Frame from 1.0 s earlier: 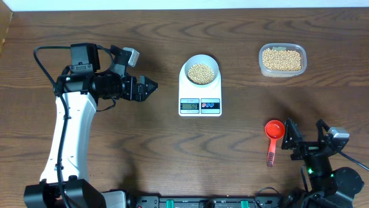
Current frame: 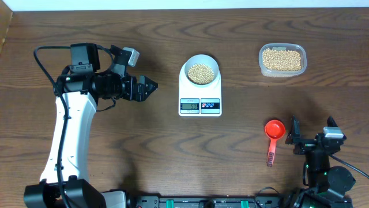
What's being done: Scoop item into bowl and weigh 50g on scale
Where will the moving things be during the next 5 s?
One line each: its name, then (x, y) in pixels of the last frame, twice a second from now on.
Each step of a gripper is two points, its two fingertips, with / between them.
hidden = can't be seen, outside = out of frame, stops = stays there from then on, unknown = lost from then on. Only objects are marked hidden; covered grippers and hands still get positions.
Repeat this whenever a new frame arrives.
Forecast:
robot's left gripper: (137, 79)/(156, 85) (137, 79)/(156, 85) (137, 79)/(156, 85) (137, 79)/(156, 85) (135, 83)/(155, 89) (108, 111)/(136, 119) (92, 153)/(128, 159) (93, 183)/(130, 189) (93, 199)/(131, 205) (71, 167)/(109, 163) (92, 132)/(119, 125)

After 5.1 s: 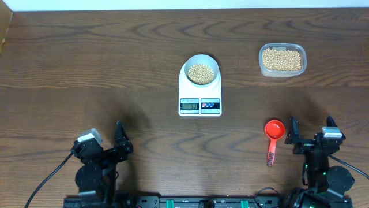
robot's left gripper: (93, 131)/(120, 123) (97, 131)/(121, 122) (94, 126)/(118, 117) (99, 123)/(122, 115) stops

